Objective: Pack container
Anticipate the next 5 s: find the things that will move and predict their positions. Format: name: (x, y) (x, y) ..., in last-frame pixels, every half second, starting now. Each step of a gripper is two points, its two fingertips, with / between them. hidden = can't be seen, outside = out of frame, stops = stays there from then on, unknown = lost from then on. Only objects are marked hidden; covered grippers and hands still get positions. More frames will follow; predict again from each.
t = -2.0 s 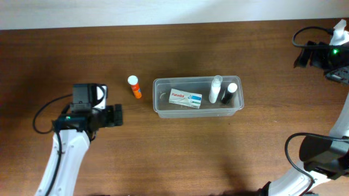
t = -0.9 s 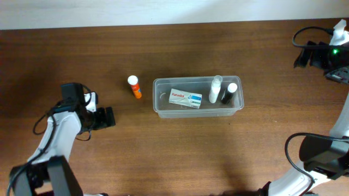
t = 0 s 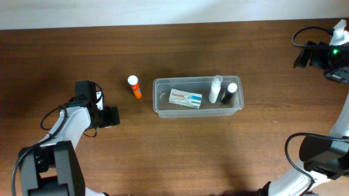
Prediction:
small jar with blue and yellow label: (108, 122) (108, 122) (108, 122) (107, 122) (105, 121) (104, 120) (108, 98) (112, 76) hidden hidden hidden
robot's left gripper: (92, 124)/(116, 119) (93, 124)/(114, 119) (95, 124)/(115, 120) (97, 123)/(114, 120) (101, 122)/(111, 120) (100, 119)/(110, 117) (95, 98)/(106, 96) (110, 73)/(122, 72) (160, 72)/(172, 76) (172, 86)/(183, 89) (177, 96)/(187, 99)

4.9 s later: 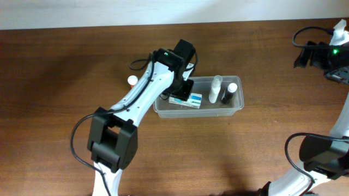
small jar with blue and yellow label: hidden hidden (179, 101) (180, 102) (181, 102) (183, 104) (185, 107) (187, 108) stops
robot's left gripper: (177, 95)/(187, 98) (177, 98)/(187, 101) (177, 97)/(187, 99) (177, 98)/(187, 100) (179, 98)/(189, 101) (179, 99)/(189, 102) (180, 97)/(190, 101) (179, 98)/(190, 101) (164, 77)/(183, 84) (121, 67)/(143, 69) (121, 67)/(142, 67)

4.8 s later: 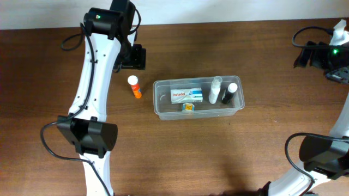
orange tube with white cap: (135, 87) (135, 87) (135, 87) (135, 87) (136, 84) (139, 77) (141, 69) (155, 73) (175, 84) (195, 96) (203, 101)
robot's left gripper: (120, 67)/(142, 68) (123, 76)/(144, 77) (125, 85)/(145, 85) (128, 83)/(144, 83) (131, 83)/(141, 83) (131, 83)/(138, 83) (131, 68)/(138, 68) (168, 70)/(175, 72) (198, 82)/(205, 85) (201, 93)/(208, 96) (200, 97)/(206, 100)

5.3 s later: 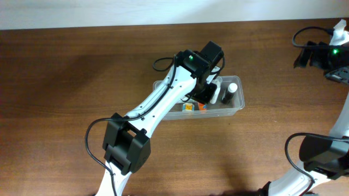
robot's left gripper: (200, 97)/(206, 100) (198, 98)/(204, 101) (198, 96)/(206, 100) (199, 96)/(210, 100) (197, 91)/(215, 100) (167, 68)/(196, 78) (156, 64)/(187, 77) (120, 103)/(155, 114) (102, 120)/(137, 128) (109, 133)/(140, 140) (109, 133)/(140, 140)

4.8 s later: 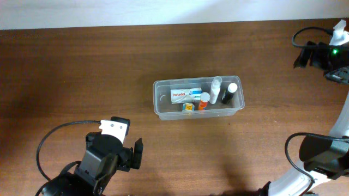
robot's left gripper: (109, 133)/(140, 140) (99, 132)/(131, 134) (86, 126)/(117, 124) (72, 120)/(103, 116) (67, 120)/(98, 115) (70, 122)/(99, 116) (77, 130)/(103, 121) stops
robot's right gripper: (295, 64)/(323, 76) (295, 64)/(323, 76) (295, 64)/(323, 76) (295, 64)/(323, 76) (295, 64)/(323, 76) (295, 64)/(323, 76) (295, 64)/(323, 76) (295, 64)/(323, 76) (295, 64)/(323, 76) (300, 63)/(331, 75) (308, 110)/outside

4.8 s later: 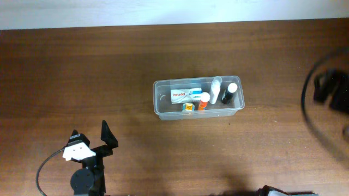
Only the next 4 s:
robot's right gripper: (315, 79)/outside (308, 113)/outside (253, 116)/(286, 107) (241, 119)/(271, 109) (240, 120)/(269, 112) (232, 125)/(258, 116) stops

